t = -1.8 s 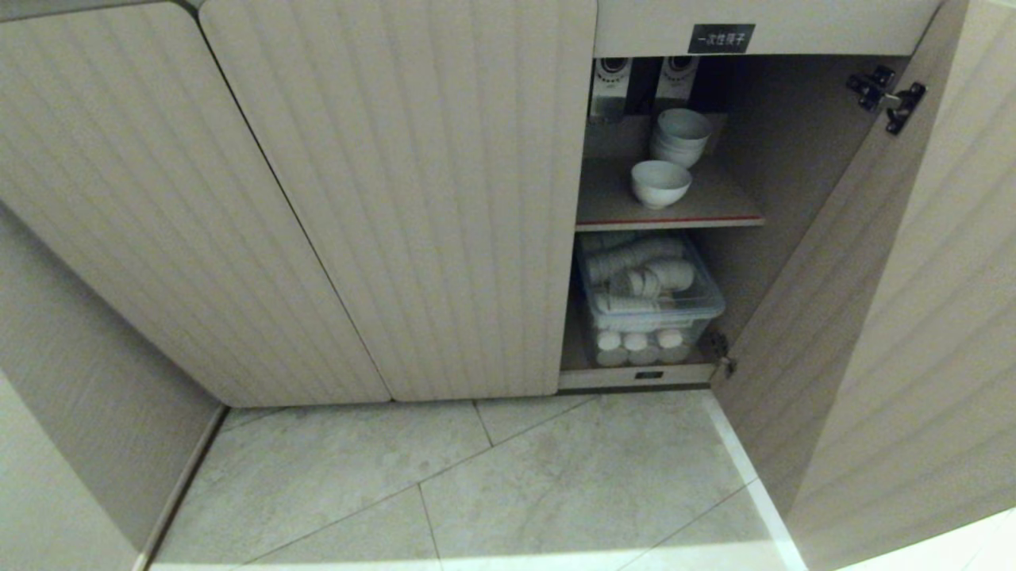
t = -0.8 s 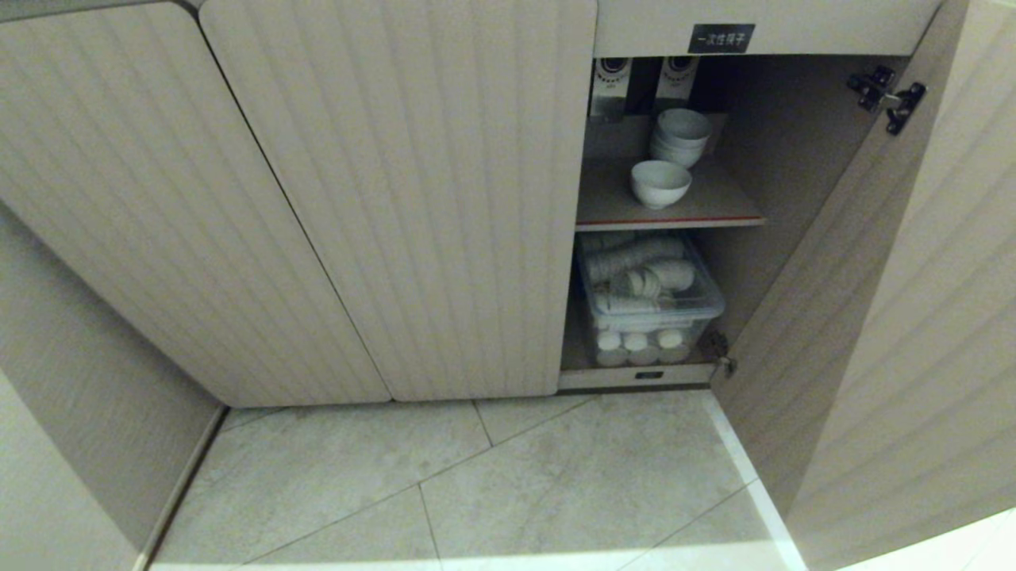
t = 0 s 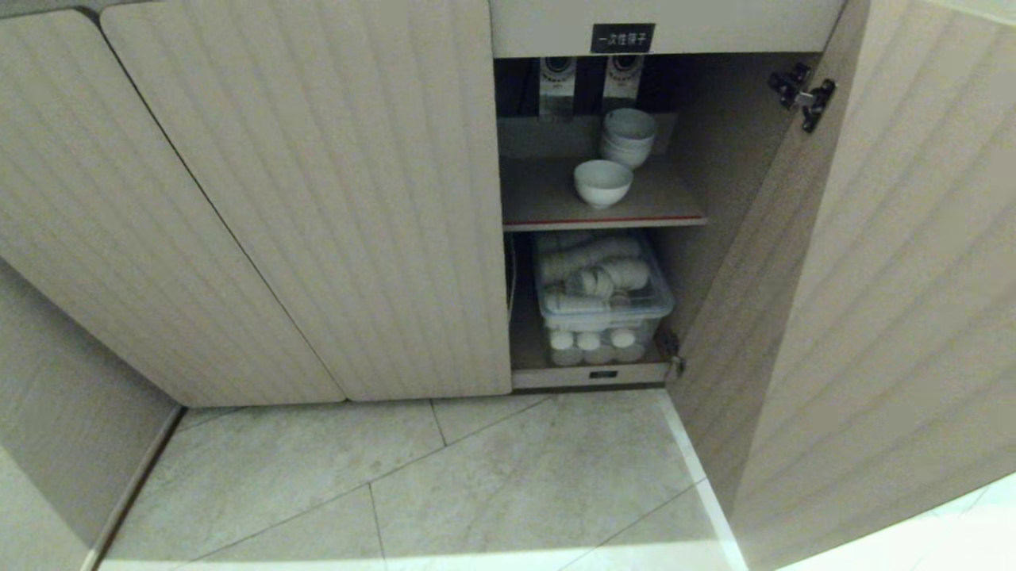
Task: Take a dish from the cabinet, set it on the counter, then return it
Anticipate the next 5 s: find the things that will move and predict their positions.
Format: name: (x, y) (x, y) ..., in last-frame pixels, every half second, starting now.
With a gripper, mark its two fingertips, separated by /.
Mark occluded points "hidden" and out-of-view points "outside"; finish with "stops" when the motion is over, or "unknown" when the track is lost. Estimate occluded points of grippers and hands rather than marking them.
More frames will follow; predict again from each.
beige ribbed cabinet door: (886, 309) (843, 299) (829, 295) stops

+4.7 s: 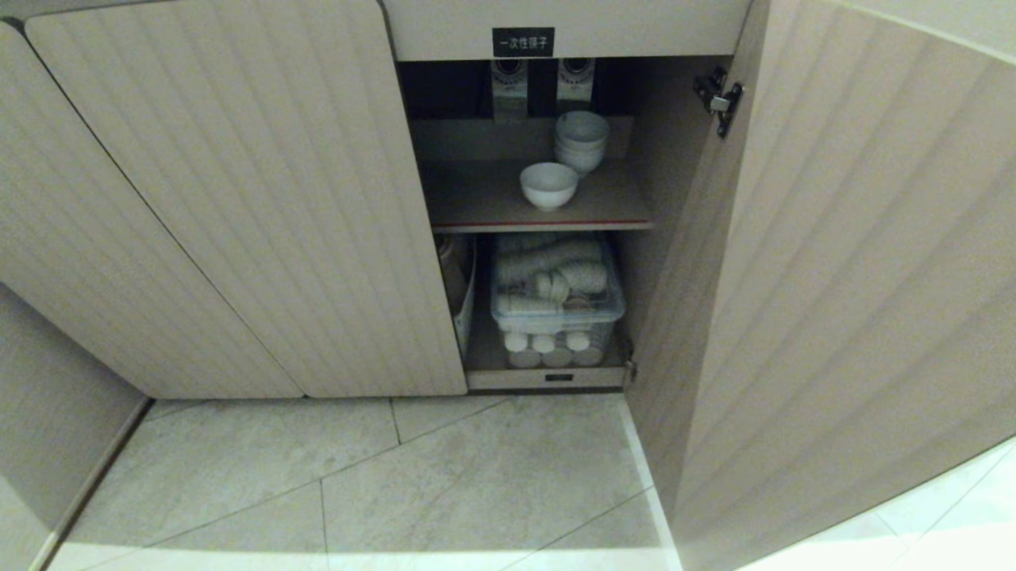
beige ribbed cabinet door: (829, 295) (829, 295) (829, 295) (829, 295) (828, 295) (827, 293) (825, 290) (824, 286) (822, 283) (816, 277) (804, 270)
robot's right gripper: outside outside outside outside (1010, 388)/(1012, 387) (988, 398)/(988, 397) (952, 386)/(952, 384) (903, 377)/(902, 376) (865, 359)/(865, 358) (816, 325)/(816, 325) (780, 291)/(781, 291)

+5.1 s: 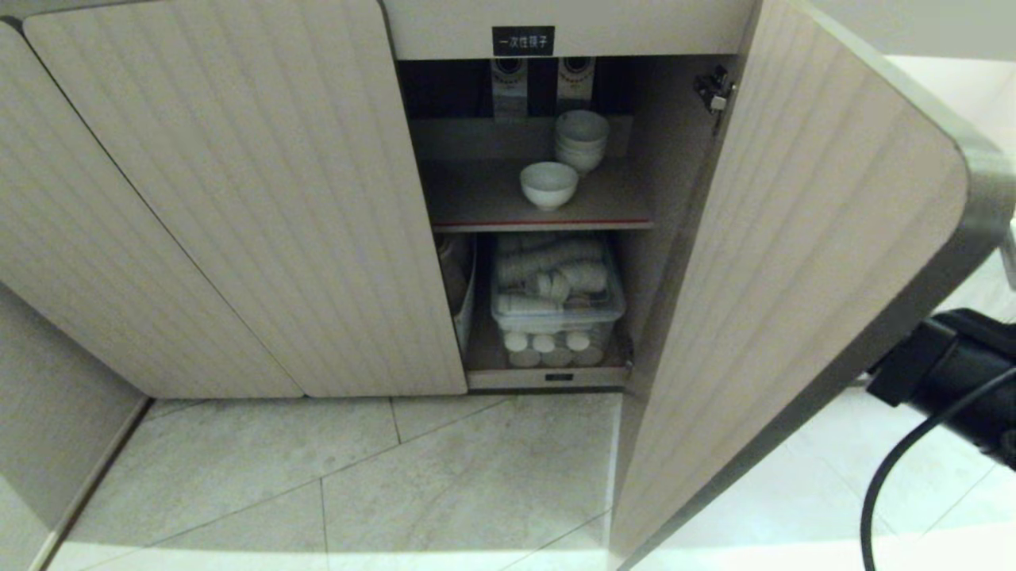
beige ribbed cabinet door: (798, 268) (769, 264) (720, 259) (633, 239) (582, 220) (564, 206) (565, 200) (565, 195) (567, 190) stops
robot's right gripper: (771, 290)/(773, 290) (750, 279)/(752, 279) (720, 251)/(722, 251) (658, 231)/(660, 231) (617, 194)/(619, 195) (623, 196)/(625, 196) (653, 212)/(655, 212) (701, 238)/(704, 238) (813, 262)/(817, 262) (967, 338)/(971, 338) (1010, 462)/(1014, 462)

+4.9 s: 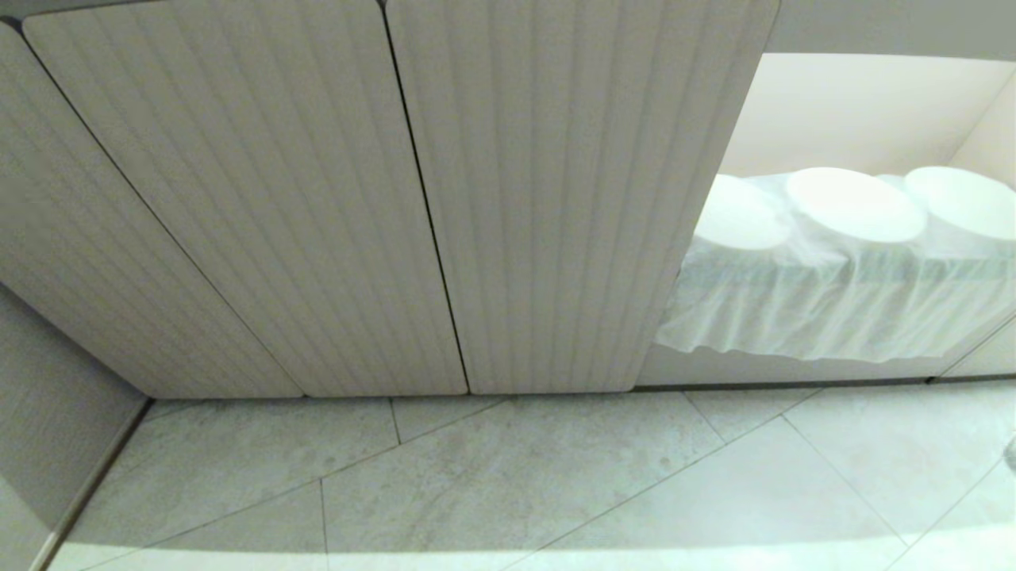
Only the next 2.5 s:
robot's right gripper: (1010, 452)/(1014, 452) outside outside outside outside outside

